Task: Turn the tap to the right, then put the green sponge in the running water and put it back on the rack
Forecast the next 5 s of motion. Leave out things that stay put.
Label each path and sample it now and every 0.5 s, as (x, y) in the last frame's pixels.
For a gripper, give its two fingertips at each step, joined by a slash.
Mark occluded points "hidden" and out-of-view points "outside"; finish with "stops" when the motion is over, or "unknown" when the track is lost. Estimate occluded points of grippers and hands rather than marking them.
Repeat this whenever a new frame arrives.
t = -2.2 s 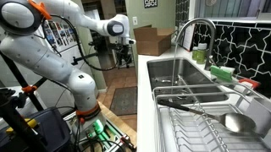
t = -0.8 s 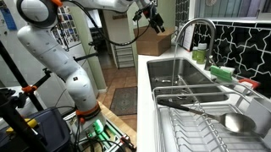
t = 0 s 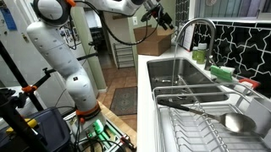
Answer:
gripper: (173, 28)/(167, 29) (183, 30)/(176, 31) (185, 31)/(182, 31) (185, 31)/(182, 32) (186, 32)/(183, 32) (188, 32)/(184, 33) (187, 31)/(180, 32) (180, 27)/(172, 29) (180, 26)/(172, 28) (200, 35)/(193, 35) (210, 56)/(208, 50)

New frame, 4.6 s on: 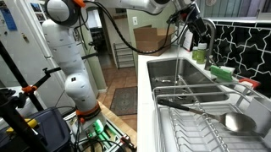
green sponge: (221, 73) (221, 73) (221, 73) (221, 73) (221, 73) (222, 73) (223, 70) (224, 60) (210, 53) (183, 51) (176, 51)
gripper: (205, 39)/(198, 38) (210, 57)/(209, 51) (212, 62)/(215, 54) (212, 66)/(217, 58) (210, 69)/(216, 63) (212, 69)/(214, 68) (214, 67)/(214, 67) (215, 56)/(215, 55) (201, 49)/(202, 49) (175, 48)/(175, 47) (168, 48)/(169, 47)

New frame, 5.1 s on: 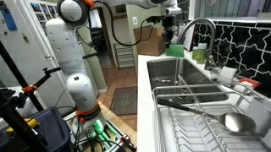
green sponge: (175, 51) (166, 55) (167, 59) (172, 59) (174, 58) (175, 58) (176, 58) (177, 58) (175, 58) (166, 59) (162, 59)
gripper: (168, 48)/(168, 47) (158, 52)/(158, 52) (160, 57)/(160, 57) (165, 57)/(165, 57) (169, 55)/(168, 56) (169, 55)/(168, 56) (170, 56)/(170, 57) (171, 56)/(171, 56) (170, 57)/(169, 57) (162, 57)/(161, 57) (155, 56)/(155, 56)

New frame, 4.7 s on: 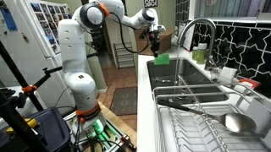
green sponge: (162, 60) (163, 58) (163, 57) (166, 57) (182, 57) (194, 56) (202, 56) (208, 59) (216, 63) (219, 68) (221, 71)
gripper: (157, 57)/(156, 57) (155, 55)/(155, 55) (156, 54)/(156, 54) (158, 54)/(158, 54) (172, 53)/(173, 53) (191, 50)/(191, 50) (191, 51)/(192, 50) (200, 54)/(200, 53) (209, 57)/(210, 56) (213, 62)/(213, 61) (213, 66)/(214, 65)

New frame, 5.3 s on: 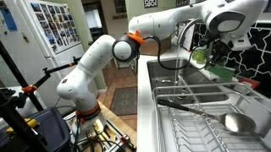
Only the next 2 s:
green sponge: (221, 72) (199, 101) hidden hidden hidden
gripper: (212, 67)/(213, 66) (211, 67)/(216, 61) (213, 66)/(219, 57) (212, 57)/(217, 49) (210, 48)/(211, 40)

